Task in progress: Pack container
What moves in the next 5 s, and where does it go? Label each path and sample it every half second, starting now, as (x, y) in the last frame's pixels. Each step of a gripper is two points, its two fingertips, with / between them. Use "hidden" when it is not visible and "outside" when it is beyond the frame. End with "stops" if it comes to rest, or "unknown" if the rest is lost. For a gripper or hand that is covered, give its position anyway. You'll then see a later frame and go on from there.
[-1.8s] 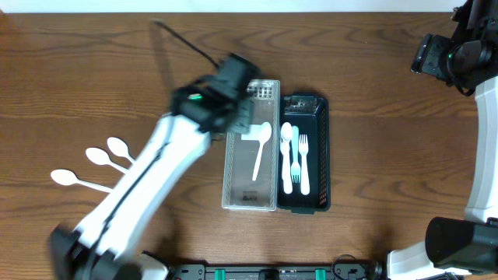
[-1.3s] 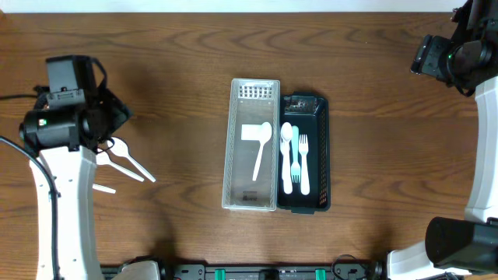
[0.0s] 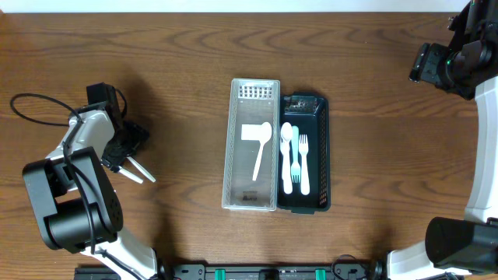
white plastic spoon: (131, 159) (131, 159) (132, 159) (134, 158) (142, 156) (176, 154) (227, 152) (245, 152) stops
robot's left gripper: (120, 165)/(139, 143) (121, 163)/(139, 142) (128, 160)/(135, 152) (131, 157)/(132, 156) (133, 161)/(134, 160) (188, 111)/(189, 111) (248, 138)/(249, 138) (239, 145)/(256, 151) (157, 82)/(193, 83) (38, 152)/(62, 120) (86, 170)/(105, 144)

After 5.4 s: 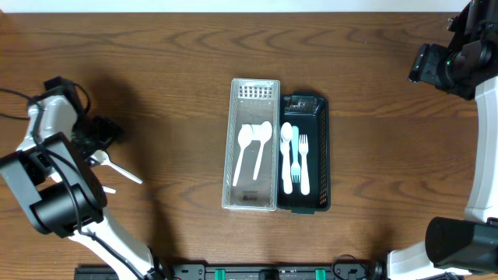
white plastic spoon: (114, 166) (121, 163) (125, 161) (130, 156) (170, 137) (236, 146) (244, 153) stops
robot's left gripper: (101, 162)/(121, 141) (111, 164)/(129, 146) (117, 161)/(124, 154) (120, 158)/(121, 158) (150, 122)/(151, 122) (241, 134)/(242, 134) (235, 148)/(249, 151) (147, 102)/(193, 97) (30, 178)/(50, 136) (55, 198)/(69, 161) (71, 203)/(86, 169)

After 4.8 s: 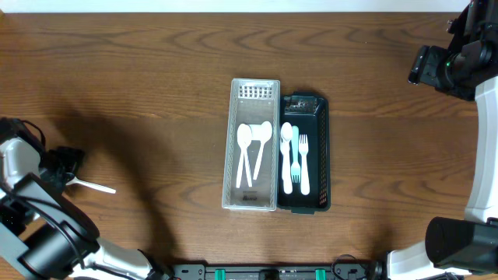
white plastic spoon: (82, 181) (82, 181) (82, 181) (82, 182) (97, 156) (209, 87) (249, 112) (256, 122) (254, 130) (253, 137) (253, 137)
robot's left gripper: (66, 202)/(80, 167) (73, 198)/(89, 166) (77, 192)/(88, 171) (85, 183)/(85, 182) (98, 155)/(98, 154) (209, 88)/(210, 88) (256, 119)/(256, 119) (245, 132)/(262, 137) (209, 75)/(250, 85) (125, 15)/(168, 18) (128, 47)/(169, 51)
robot's right gripper: (415, 72)/(449, 84) (415, 72)/(449, 84) (414, 72)/(449, 84) (414, 72)/(449, 84) (415, 71)/(449, 83) (415, 69)/(450, 81) (415, 69)/(450, 81) (415, 70)/(450, 81) (404, 43)/(445, 50) outside (359, 18)/(401, 12)

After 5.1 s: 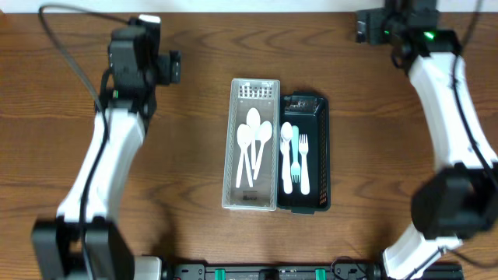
robot's left gripper: (127, 51)/(169, 55) (116, 110)/(162, 109) (114, 143)/(158, 136) (117, 148)/(160, 141) (127, 176)/(168, 169) (130, 192)/(170, 186) (130, 192)/(170, 186) (131, 193)/(170, 187) (131, 193)/(170, 187) (135, 170)/(177, 169) (152, 157)/(192, 162)
robot's right gripper: (366, 20)/(410, 15) (394, 85)/(441, 87) (385, 144)/(431, 147) (379, 159)/(422, 161) (370, 188)/(411, 188) (377, 167)/(420, 168) (370, 156)/(414, 156) stops

